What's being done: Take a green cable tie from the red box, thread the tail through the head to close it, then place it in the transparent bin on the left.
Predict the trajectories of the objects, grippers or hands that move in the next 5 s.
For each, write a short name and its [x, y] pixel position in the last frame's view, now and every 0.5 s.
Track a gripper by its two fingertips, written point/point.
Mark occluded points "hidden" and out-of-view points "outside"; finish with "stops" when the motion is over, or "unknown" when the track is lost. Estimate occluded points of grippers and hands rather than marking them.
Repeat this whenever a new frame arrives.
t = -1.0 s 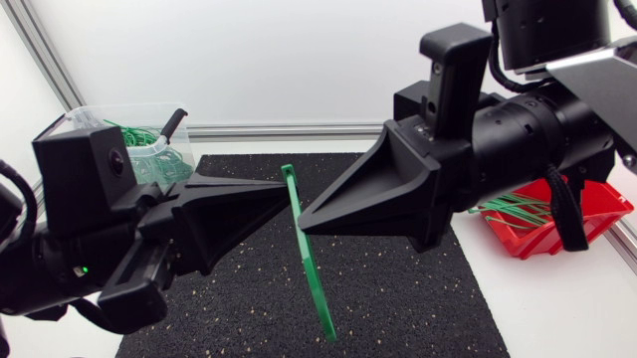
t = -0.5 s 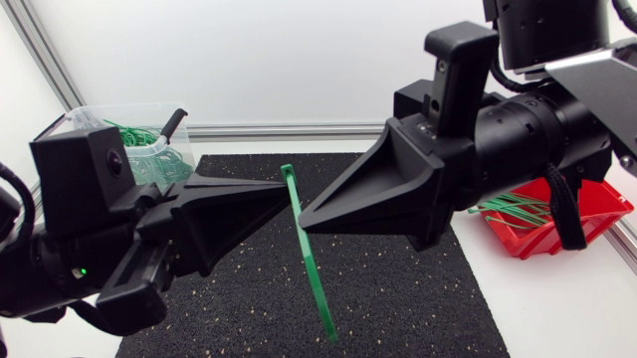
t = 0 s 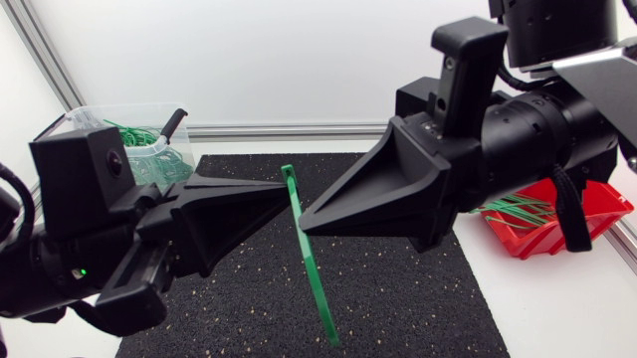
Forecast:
green cable tie: [310, 256] [309, 256] [305, 253] [303, 244] [305, 244] [316, 244] [304, 254] [298, 259] [302, 266] [307, 273] [309, 286]
robot's left gripper: [299, 193]/[299, 193] [300, 193]/[300, 194] [300, 194]/[300, 194] [297, 193]/[297, 193] [299, 200]/[299, 201] [298, 204]/[298, 205] [291, 213]/[291, 214] [289, 229]/[290, 230] [294, 239]/[294, 239] [300, 248]/[300, 249] [315, 278]/[315, 279]
robot's right gripper: [294, 227]/[294, 227] [293, 225]/[293, 225] [287, 221]/[287, 221] [289, 204]/[289, 204] [282, 181]/[282, 181] [280, 171]/[285, 185] [299, 129]/[307, 169] [286, 163]/[297, 195] [278, 201]/[285, 215] [281, 221]/[284, 225] [287, 216]/[287, 216]

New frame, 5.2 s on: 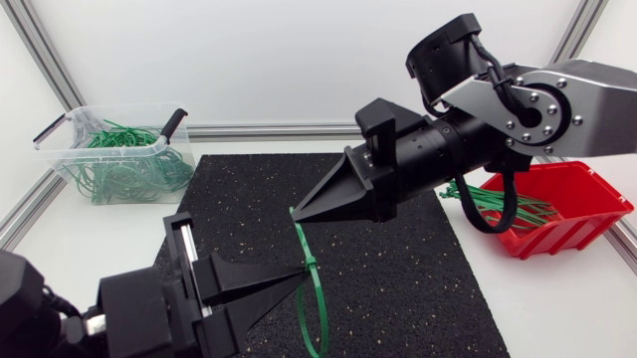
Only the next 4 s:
green cable tie: [311, 290] [230, 198] [135, 123] [95, 94] [123, 139] stops
robot's left gripper: [310, 274]/[310, 275] [221, 175]/[222, 176] [105, 105]/[105, 105] [65, 49]/[66, 49] [74, 105]/[115, 99] [47, 107]/[107, 99] [54, 165]/[115, 158] [61, 201]/[119, 196] [77, 226]/[133, 226]
robot's right gripper: [290, 218]/[290, 218] [311, 191]/[333, 191] [330, 173]/[367, 163] [346, 178]/[386, 166] [367, 182]/[408, 167] [438, 175]/[485, 163] [472, 200]/[524, 190] [488, 211]/[544, 205] [495, 217]/[553, 215]

